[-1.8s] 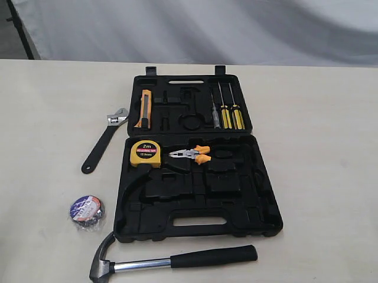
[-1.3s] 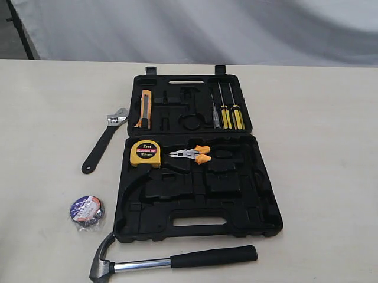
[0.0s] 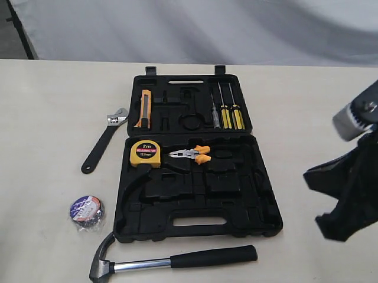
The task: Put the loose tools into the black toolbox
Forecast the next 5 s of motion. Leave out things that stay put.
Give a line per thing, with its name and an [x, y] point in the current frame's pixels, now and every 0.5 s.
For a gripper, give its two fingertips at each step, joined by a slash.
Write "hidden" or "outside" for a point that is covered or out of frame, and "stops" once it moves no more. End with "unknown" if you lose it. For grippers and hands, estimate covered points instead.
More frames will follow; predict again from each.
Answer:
claw hammer with black handle: [170, 261] [170, 261] [170, 261] [170, 261] [171, 263] [168, 260] [177, 229] [209, 182] [201, 190] [195, 195] [193, 196]
robot's right gripper: [316, 178]/[316, 178] [247, 247]/[247, 247] [167, 220]/[168, 217] outside/[129, 256] outside/[133, 261] [130, 277]/[131, 265] [122, 243]/[123, 230] [171, 195]/[170, 185] [161, 202]/[161, 192] [160, 206]/[160, 191] [144, 151]/[148, 142]

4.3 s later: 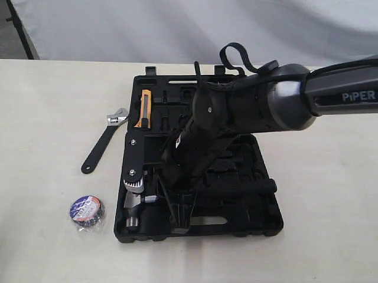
wrapped roll of electrical tape: [87, 212] [87, 212] [87, 212] [87, 212] [87, 212] [87, 212] [100, 175] [116, 129] [193, 110] [195, 117] [194, 119]
robot's right gripper: [161, 203]/[161, 194] [150, 194]/[154, 169] [169, 178]/[169, 178] [174, 208]/[175, 208] [169, 198]/[169, 198] [96, 164]/[96, 164] [68, 228]/[105, 196] [95, 139]/[121, 125] [180, 114]/[203, 109] [182, 120]/[205, 116] [174, 120]/[207, 116]

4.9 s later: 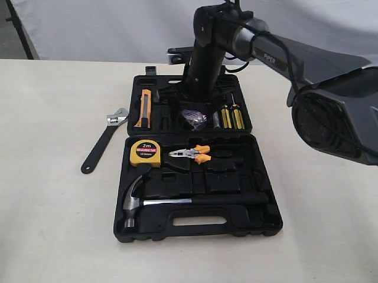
adjustable wrench with black handle: [105, 140] [105, 140] [105, 140] [105, 140] [105, 140] [105, 140] [104, 141] [103, 142] [102, 145] [97, 153] [99, 169]
robot's right gripper: [174, 121]/[207, 116] [186, 97]/[194, 95] [187, 116]/[187, 116] [191, 125]/[191, 125] [169, 89]/[169, 89] [92, 144]/[92, 144] [92, 171]/[92, 171] [75, 164]/[75, 164] [82, 171]/[82, 171] [76, 182]/[76, 182] [86, 208]/[86, 208]

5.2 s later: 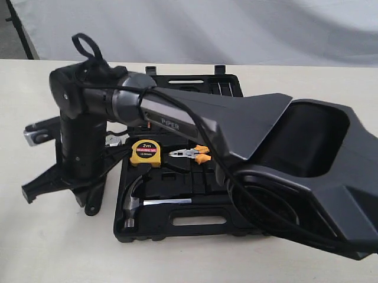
adjustable wrench with black handle: [102, 175] [102, 175] [102, 175] [89, 181] [87, 183] [92, 183] [86, 192] [76, 177] [88, 190] [98, 200] [98, 200]
robot's right gripper: [84, 205]/[84, 205] [86, 143]/[100, 140] [81, 156]/[111, 157] [82, 175]/[95, 173] [70, 191]/[98, 180] [84, 185]/[97, 177] [75, 192]/[89, 185] [68, 182]/[83, 174] [72, 163]/[81, 158] [111, 167]/[111, 167] [68, 191]/[92, 169]

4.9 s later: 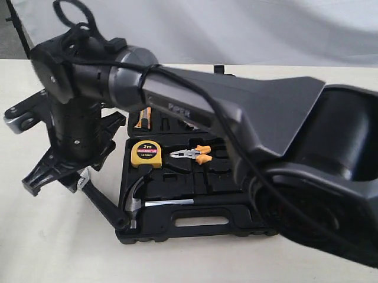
adjustable wrench with black handle: [98, 200] [98, 200] [81, 168] [175, 153] [206, 159] [206, 173] [205, 175] stops
robot's right gripper: [70, 190]/[95, 169] [84, 204]/[104, 182] [72, 174]/[83, 163] [158, 149]/[165, 138] [198, 175]/[201, 164] [198, 184]/[199, 172] [200, 189]/[201, 167] [227, 148]/[228, 147] [251, 184]/[251, 184] [253, 193]/[253, 193] [253, 187]/[253, 187]

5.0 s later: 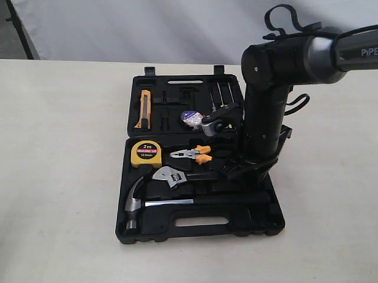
robot's right gripper: [253, 187]/[253, 187] [210, 173]/[210, 173] [210, 145]/[210, 145] [280, 158]/[280, 158] [271, 182]/[271, 182] [376, 140]/[376, 140] outside outside outside outside outside

